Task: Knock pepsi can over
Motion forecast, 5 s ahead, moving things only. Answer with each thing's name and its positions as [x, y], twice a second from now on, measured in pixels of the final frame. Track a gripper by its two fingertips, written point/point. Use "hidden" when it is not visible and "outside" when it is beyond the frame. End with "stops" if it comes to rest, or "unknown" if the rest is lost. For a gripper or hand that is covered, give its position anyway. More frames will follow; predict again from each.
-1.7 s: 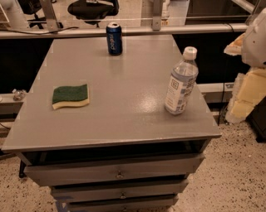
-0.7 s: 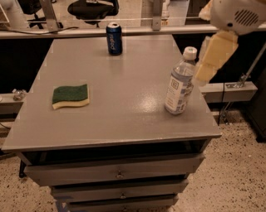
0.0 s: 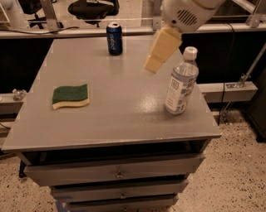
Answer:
clear plastic water bottle: [181, 83] [181, 83] [181, 83] [181, 83] [181, 83] [181, 83] [181, 83] [181, 83] [181, 83] [182, 82] [185, 79]
robot gripper with yellow fingers: [148, 73]/[163, 9] [123, 74]/[139, 20] [116, 73]/[132, 23] [117, 68]/[134, 22] [119, 58]/[140, 18] [114, 53]/[134, 17] [105, 52]/[124, 18] [98, 51]/[117, 19] [97, 50]/[115, 21] [98, 49]/[115, 22] [104, 47]/[119, 24]

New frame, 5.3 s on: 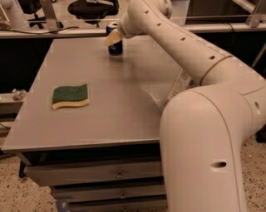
blue Pepsi can: [114, 39] [117, 36] [115, 33] [115, 29] [121, 35] [129, 45] [139, 57] [138, 63] [137, 68] [135, 71] [133, 70]
clear plastic water bottle: [189, 77] [198, 89] hidden hidden hidden [232, 147] hidden hidden hidden hidden hidden
robot gripper with yellow fingers: [107, 43]/[119, 28] [110, 36]/[119, 29] [108, 34]/[116, 26] [109, 31]/[117, 23] [115, 37]/[122, 28] [124, 48]/[129, 38] [135, 61]/[138, 51] [134, 68]/[136, 56] [132, 74]/[135, 61] [131, 78]/[133, 65] [128, 78]/[131, 64]

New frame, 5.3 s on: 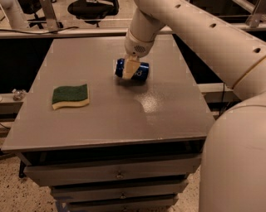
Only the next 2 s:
robot gripper with yellow fingers: [126, 77]/[130, 63] [128, 85]/[131, 61] [130, 89]/[133, 60] [135, 86]/[139, 58] [144, 82]/[149, 53]

